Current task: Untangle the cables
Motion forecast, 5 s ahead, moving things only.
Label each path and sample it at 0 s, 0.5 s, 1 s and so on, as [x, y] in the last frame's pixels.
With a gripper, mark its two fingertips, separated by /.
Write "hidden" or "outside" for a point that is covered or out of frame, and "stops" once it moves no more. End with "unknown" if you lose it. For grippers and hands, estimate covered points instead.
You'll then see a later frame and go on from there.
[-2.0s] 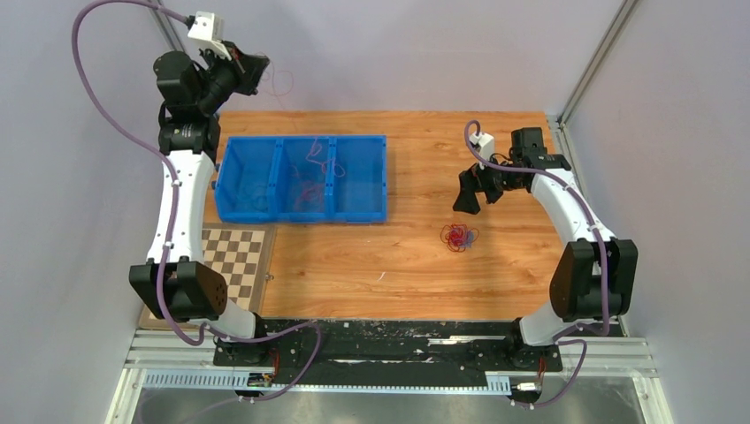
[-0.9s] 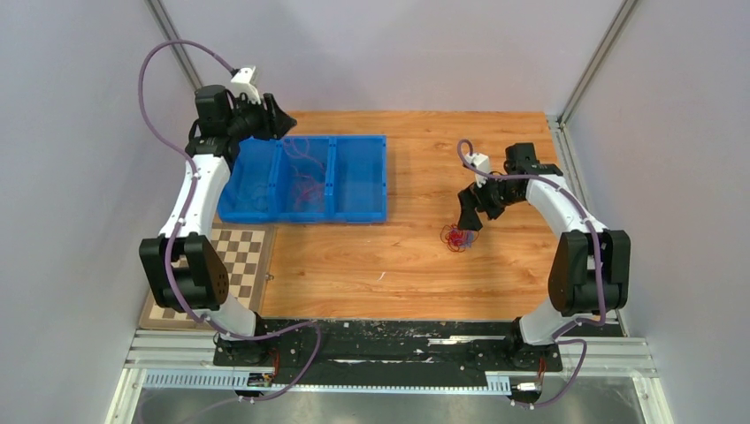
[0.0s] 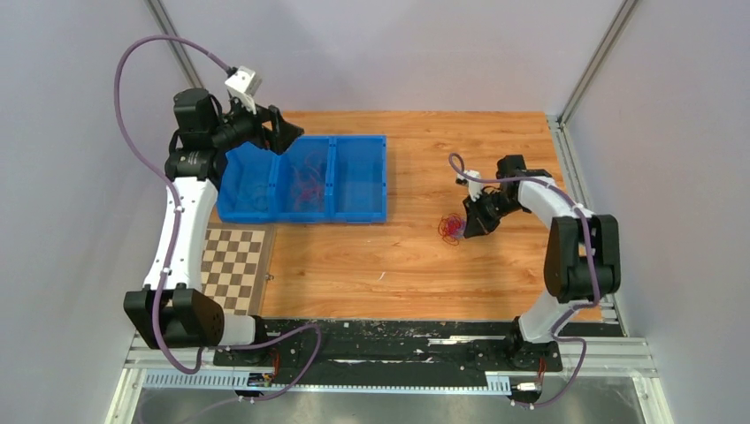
long red cable: [451, 228] [406, 206] [397, 219] [397, 218] [397, 214] [418, 215] [405, 240] [393, 242] [361, 247] [352, 247] [348, 239]
short red cable: [452, 228] [408, 208] [400, 221] [400, 220] [402, 218] [456, 212] [505, 225] [515, 226] [439, 240] [426, 243] [425, 242]
blue cable: [459, 230] [416, 205] [408, 215] [407, 213] [408, 209] [467, 208] [504, 233] [510, 234] [436, 245] [427, 246] [429, 245]
robot's left gripper: [280, 115]/[304, 129] [372, 188]/[377, 211] [378, 204]/[382, 231] [385, 215]/[384, 236] [389, 218]/[389, 225] [348, 218]/[348, 218] [298, 232]/[298, 232] [268, 249]/[268, 249] [291, 245]/[291, 245] [293, 240]/[293, 240] [292, 231]/[292, 231]
robot's right gripper: [464, 236]/[465, 235] [426, 213]/[426, 212] [414, 224]/[414, 223] [415, 222]/[415, 221] [415, 220]/[415, 219] [480, 210]/[481, 209] [523, 233]/[524, 233] [532, 236]/[533, 236] [488, 227]/[505, 209] [399, 257]/[403, 229] [387, 253]/[387, 251]

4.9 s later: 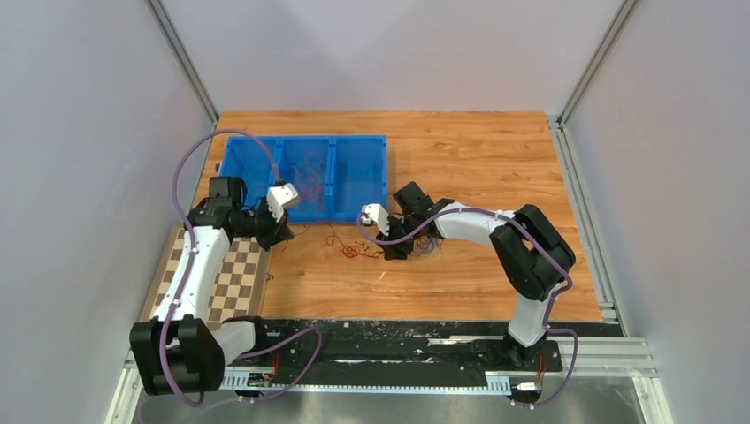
long red cable: [348, 246] [314, 190] [193, 133] [264, 147] [320, 164] [340, 150] [347, 160] [350, 181] [357, 183] stops
short red cable: [424, 244] [444, 232] [504, 231] [502, 230] [504, 230] [504, 230] [504, 230] [504, 230] [501, 229] [497, 226] [476, 228]
blue cable: [427, 246] [457, 239] [514, 230] [516, 227] [519, 224] [519, 224] [519, 224] [519, 224] [519, 224] [518, 227] [497, 232]
robot's left gripper: [293, 235]/[293, 235] [248, 156]/[248, 156] [161, 101]/[161, 101] [216, 91]/[216, 91] [282, 95]/[282, 95] [318, 94]/[318, 94] [327, 104]/[327, 104] [322, 130]/[339, 140] [316, 131]/[335, 151] [338, 167]/[350, 188] [337, 166]/[349, 189]
robot's right gripper: [386, 258]/[387, 249] [446, 227]/[446, 226] [508, 233]/[509, 233] [480, 231]/[489, 221] [465, 214]/[483, 196] [469, 215]/[490, 198] [487, 226]/[513, 211] [517, 238]/[545, 228] [504, 244]/[508, 243] [482, 233]/[499, 219] [499, 233]/[506, 229]

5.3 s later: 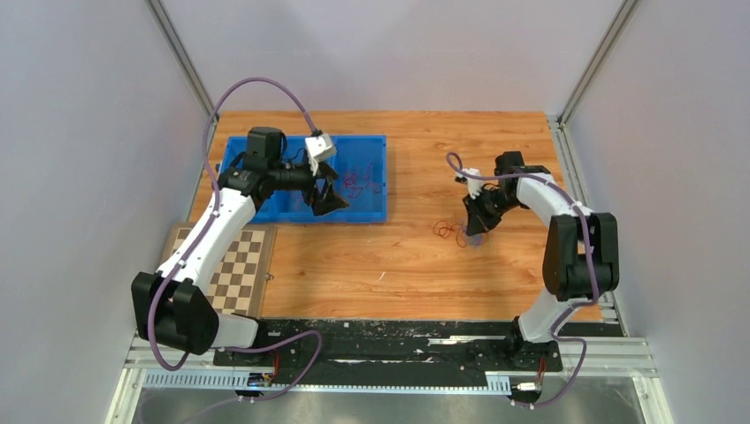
short red cable: [455, 232] [422, 223] [417, 224] [409, 237] [395, 259] [394, 259] [373, 252] [291, 229] [329, 177] [347, 169] [359, 176]
blue cable: [473, 237] [437, 224] [430, 226] [428, 235] [419, 252] [426, 262] [440, 262] [485, 249] [502, 239] [499, 209] [483, 188]
robot's left gripper: [341, 179]/[350, 204] [383, 213]/[385, 242] [403, 221]/[406, 233] [399, 238]/[399, 238] [383, 254]/[383, 254] [381, 255]/[381, 255] [353, 243]/[353, 243] [288, 209]/[288, 209] [298, 148]/[298, 148] [331, 133]/[331, 133] [335, 129]/[353, 151]
robot's right gripper: [468, 233]/[469, 233] [433, 222]/[433, 221] [422, 222]/[422, 222] [442, 232]/[443, 231] [446, 239]/[456, 230] [418, 256]/[431, 242] [442, 259]/[443, 259] [502, 245]/[503, 245] [508, 237]/[509, 236] [505, 208]/[506, 208] [487, 186]/[487, 186]

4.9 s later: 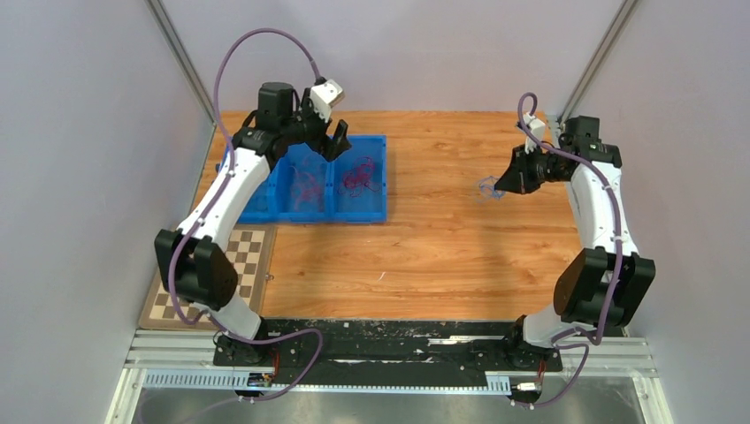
blue cable: [490, 187] [447, 189] [412, 189] [409, 185] [418, 180] [404, 152] [318, 93] [204, 121] [200, 144] [215, 158] [231, 156]
robot's left gripper: [333, 125]/[353, 145] [376, 168]/[384, 191] [391, 193]/[391, 193] [386, 188]/[391, 207] [382, 188]/[382, 188] [294, 146]/[294, 146] [238, 64]/[238, 64] [197, 43]/[197, 43] [184, 68]/[184, 68] [193, 84]/[193, 84] [189, 77]/[189, 77]
robot's right gripper: [494, 187]/[495, 186] [424, 181]/[424, 180] [404, 180]/[404, 180] [408, 178]/[408, 178] [425, 177]/[425, 176] [471, 167]/[474, 165] [464, 172]/[478, 165] [464, 184]/[478, 176] [464, 191]/[479, 182] stops

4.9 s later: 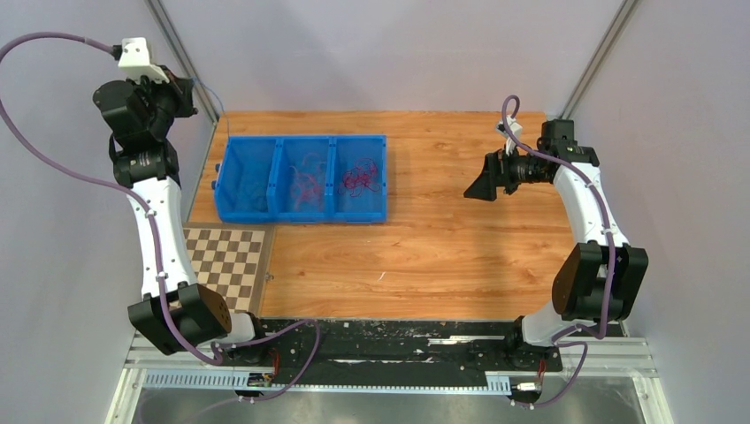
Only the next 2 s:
blue cable: [230, 155] [242, 164] [247, 182] [248, 190] [248, 190]
robot's left gripper: [189, 79]/[189, 79] [211, 106]/[211, 106] [230, 158]/[230, 158] [251, 170]/[251, 170] [237, 163]/[257, 166]

